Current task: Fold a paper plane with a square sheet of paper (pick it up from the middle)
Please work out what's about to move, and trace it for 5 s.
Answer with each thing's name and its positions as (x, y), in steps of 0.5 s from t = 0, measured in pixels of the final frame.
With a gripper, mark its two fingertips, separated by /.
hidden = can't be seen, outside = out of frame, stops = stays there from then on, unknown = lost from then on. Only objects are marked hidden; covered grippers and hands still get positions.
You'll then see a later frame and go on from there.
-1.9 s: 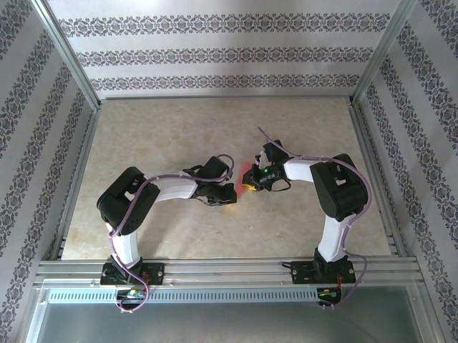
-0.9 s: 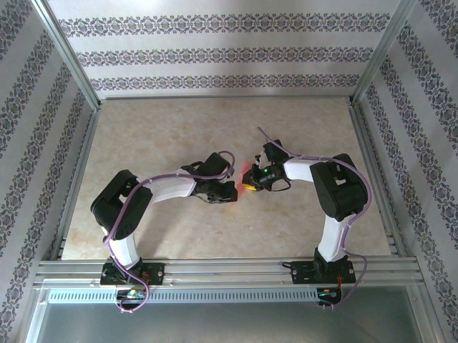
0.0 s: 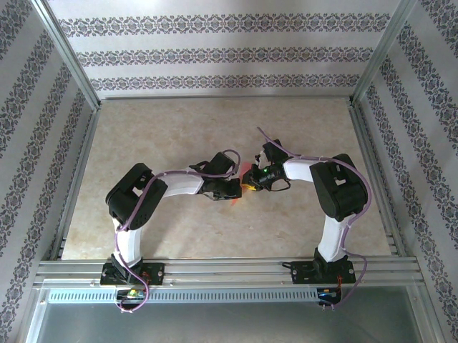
robot's left gripper: (239, 196)/(240, 196) (238, 194)/(239, 194) (237, 195)/(237, 195) (236, 195)/(236, 195) (236, 195)/(236, 195) (236, 195)/(236, 195) (236, 195)/(236, 195) (236, 195)/(236, 195) (244, 185)/(247, 185) (240, 192)/(241, 192) (229, 203)/(230, 203)
robot's right gripper: (242, 185)/(245, 187) (242, 185)/(245, 187) (242, 185)/(244, 187) (244, 182)/(246, 183) (248, 175)/(251, 176) (256, 167)/(258, 169) (267, 154)/(269, 156) (245, 178)/(246, 178) stops

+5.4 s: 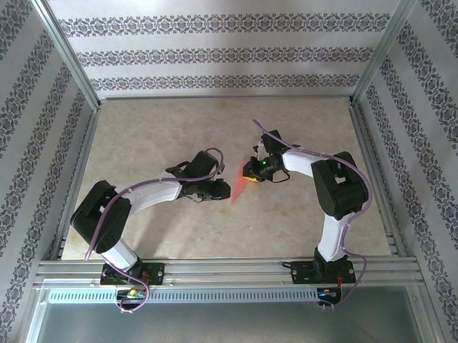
red folded paper plane: (243, 178) (243, 178) (243, 178) (243, 177) (243, 176) (232, 178) (215, 183) (218, 183) (219, 184) (220, 184) (223, 184)
robot's left gripper: (224, 196)/(229, 195) (189, 180)/(209, 175) (177, 182)/(199, 175) (178, 184)/(199, 177) (178, 184)/(199, 177) (166, 177)/(186, 167) (180, 179)/(190, 171) (198, 189)/(204, 183) (202, 189)/(207, 184) stops
robot's right gripper: (244, 176)/(247, 177) (242, 172)/(255, 174) (238, 173)/(252, 175) (248, 176)/(255, 177) (251, 176)/(251, 176) (223, 162)/(223, 162) (223, 178)/(223, 178) (227, 179)/(229, 180) (230, 179)/(233, 180) (225, 177)/(230, 179) (227, 184)/(230, 184)

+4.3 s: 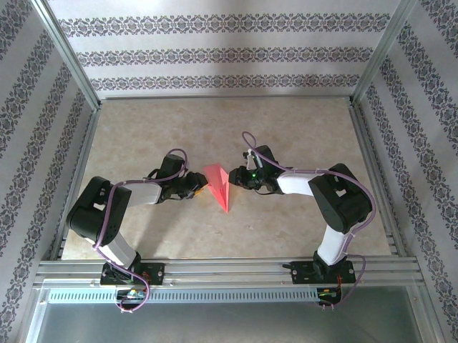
red folded paper plane: (219, 184) (222, 184) (225, 184) (225, 184) (226, 184) (226, 183) (223, 178) (222, 180) (226, 180) stops
robot's left gripper: (203, 188)/(208, 184) (204, 187)/(209, 183) (204, 187)/(209, 182) (209, 186)/(215, 182) (214, 183)/(220, 177) (217, 180)/(217, 180) (209, 179)/(209, 179) (206, 184)/(207, 183) (210, 182)/(216, 179) (217, 186)/(224, 183) (222, 190)/(227, 188)
robot's right gripper: (229, 179)/(233, 181) (224, 181)/(229, 182) (232, 185)/(234, 185) (233, 185)/(235, 185) (233, 185)/(235, 186) (234, 184)/(236, 185) (236, 180)/(238, 180) (237, 182)/(238, 183) stops

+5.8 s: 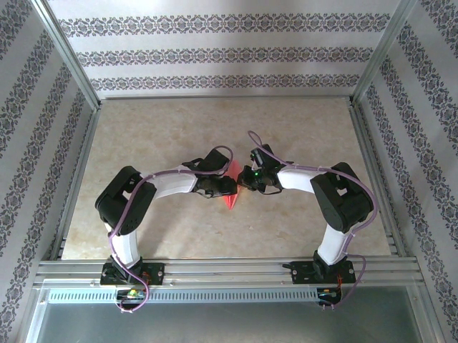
red folded paper plane: (230, 182) (230, 181) (225, 180) (220, 179) (218, 179) (219, 169) (221, 150) (220, 148) stops
robot's left gripper: (226, 193)/(234, 192) (225, 191)/(230, 191) (222, 190)/(223, 190) (214, 189)/(217, 189) (213, 190)/(215, 191) (215, 176)/(216, 176) (216, 159)/(218, 159) (215, 158)/(218, 158) (213, 159)/(220, 158) (214, 158)/(219, 158) (212, 153)/(221, 152)
robot's right gripper: (238, 183)/(240, 184) (239, 182)/(241, 183) (244, 173)/(251, 177) (254, 173)/(262, 178) (258, 170)/(273, 178) (262, 168)/(278, 177) (266, 167)/(282, 177) stops

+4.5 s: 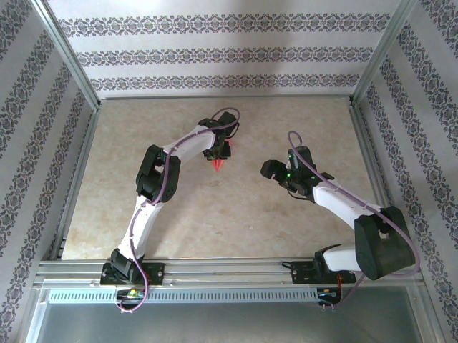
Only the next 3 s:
robot's left gripper: (214, 158)/(219, 158) (212, 153)/(221, 152) (187, 136)/(203, 134) (113, 175)/(139, 165) (121, 172)/(146, 167) (131, 166)/(155, 163) (131, 159)/(155, 157)
robot's right gripper: (265, 170)/(281, 179) (265, 170)/(281, 179) (280, 153)/(301, 163) (311, 161)/(338, 168) (306, 157)/(332, 160) (299, 154)/(323, 154) (295, 156)/(319, 156)

